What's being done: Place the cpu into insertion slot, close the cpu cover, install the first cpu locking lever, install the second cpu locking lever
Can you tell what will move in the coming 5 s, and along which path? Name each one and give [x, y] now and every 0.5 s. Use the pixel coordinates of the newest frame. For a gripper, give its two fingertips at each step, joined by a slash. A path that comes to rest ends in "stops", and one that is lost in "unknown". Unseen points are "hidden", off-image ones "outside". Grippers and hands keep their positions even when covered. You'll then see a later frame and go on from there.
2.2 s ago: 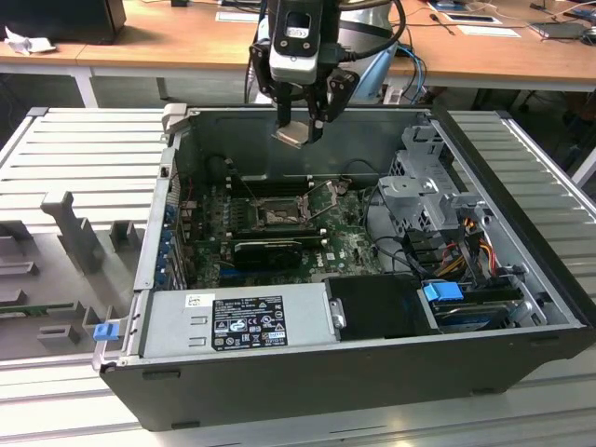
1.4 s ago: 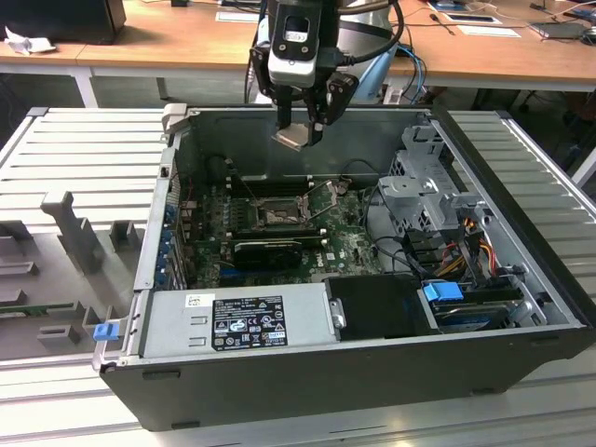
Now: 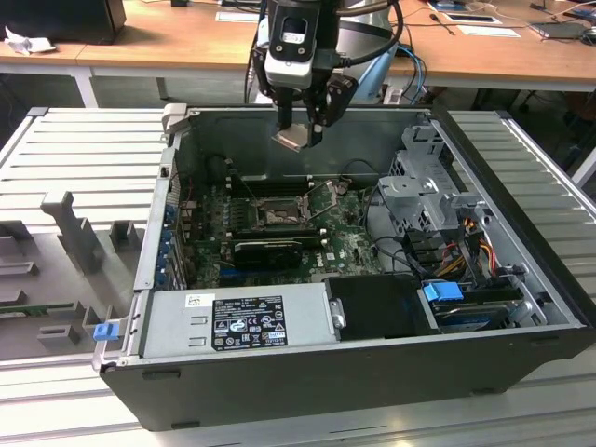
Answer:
gripper: [312, 145]/[287, 131] [312, 146]/[288, 131] [312, 147]/[289, 132] [312, 148]/[290, 133] [312, 150]/[292, 133] [311, 151]/[293, 134] [311, 153]/[294, 136] [311, 156]/[294, 139] stops

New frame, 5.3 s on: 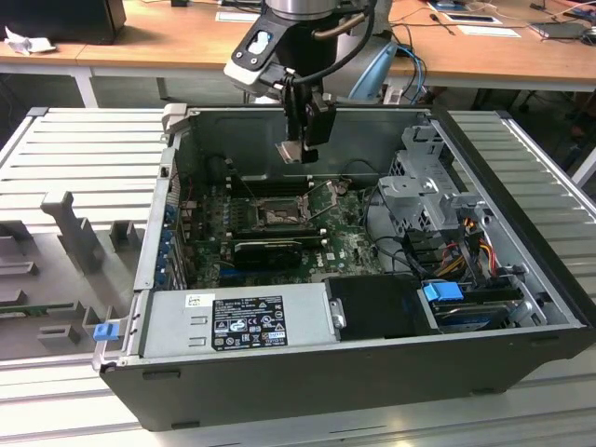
silver cpu chip: [295, 150] [295, 153] [295, 156] [295, 157] [295, 159] [295, 159] [295, 160] [296, 163] [296, 165] stops
gripper: [308, 162]/[297, 143] [306, 167]/[298, 148] [306, 169]/[298, 149] [306, 171]/[298, 152] [306, 172]/[298, 152] [305, 172]/[299, 153] [304, 173]/[300, 154] [304, 175]/[301, 156] [303, 178]/[300, 158] stops

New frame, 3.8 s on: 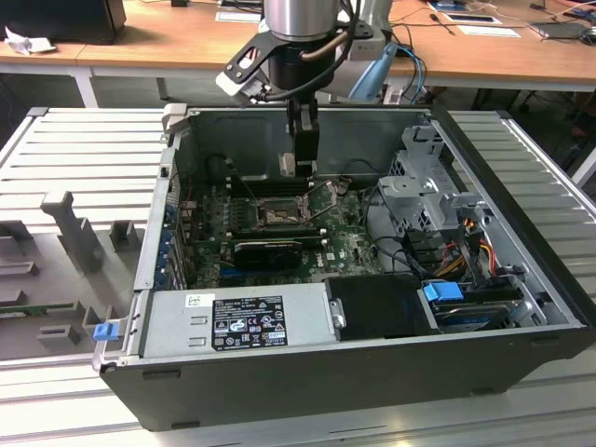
silver cpu chip: [296, 164] [296, 166] [296, 167] [295, 169] [295, 171] [294, 175] [294, 181] [293, 185] [292, 188] [291, 192] [291, 196]
gripper: [304, 177]/[301, 157] [303, 179]/[300, 159] [303, 180]/[300, 160] [303, 182]/[300, 162] [303, 183]/[300, 164] [302, 189]/[299, 169] [302, 194]/[298, 174] [301, 199]/[298, 179] [301, 202]/[297, 182] [299, 206]/[296, 186] [298, 210]/[295, 190]

